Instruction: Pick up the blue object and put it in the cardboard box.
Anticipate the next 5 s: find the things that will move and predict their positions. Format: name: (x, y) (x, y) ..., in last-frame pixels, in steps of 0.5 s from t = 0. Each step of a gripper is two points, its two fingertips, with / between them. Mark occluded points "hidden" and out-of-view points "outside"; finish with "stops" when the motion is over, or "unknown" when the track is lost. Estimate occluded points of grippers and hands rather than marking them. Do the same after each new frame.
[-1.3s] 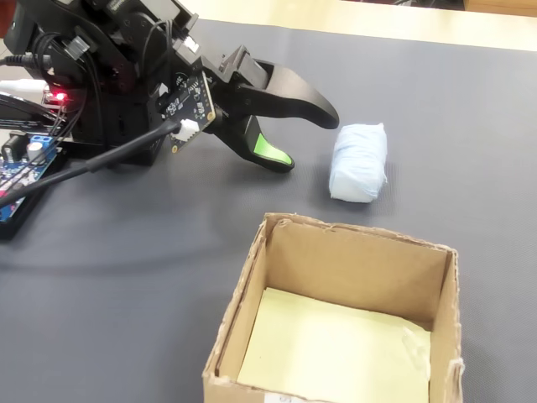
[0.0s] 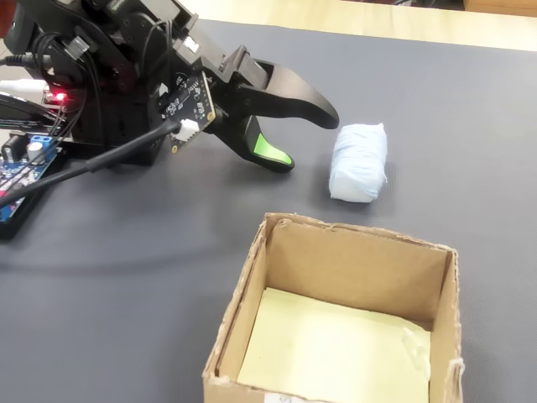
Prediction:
light blue yarn spool: (358, 163) (358, 163) (358, 163) (358, 163) (358, 163) (350, 162) (358, 160) (340, 131) (388, 89) (386, 165) (367, 271)
gripper: (330, 144)/(298, 165) (330, 144)/(298, 164) (332, 142)/(299, 163) (379, 100)/(345, 129) (373, 137)/(329, 145) (377, 165)/(334, 168) (388, 164)/(362, 170) (376, 119)/(353, 135) (400, 103)/(380, 123) (434, 207)/(413, 220) (407, 244)/(379, 255)

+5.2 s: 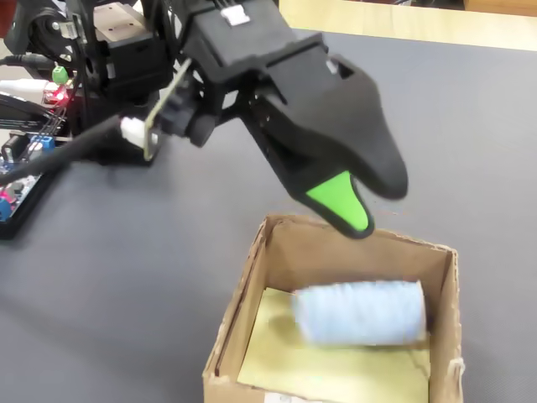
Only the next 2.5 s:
light blue yarn spool: (359, 313) (365, 348) (363, 343) stops
gripper: (413, 215)/(384, 233) (462, 77)/(425, 119) (413, 66)/(379, 105) (344, 130)/(311, 153) (330, 140)/(298, 160) (330, 141)/(298, 161)

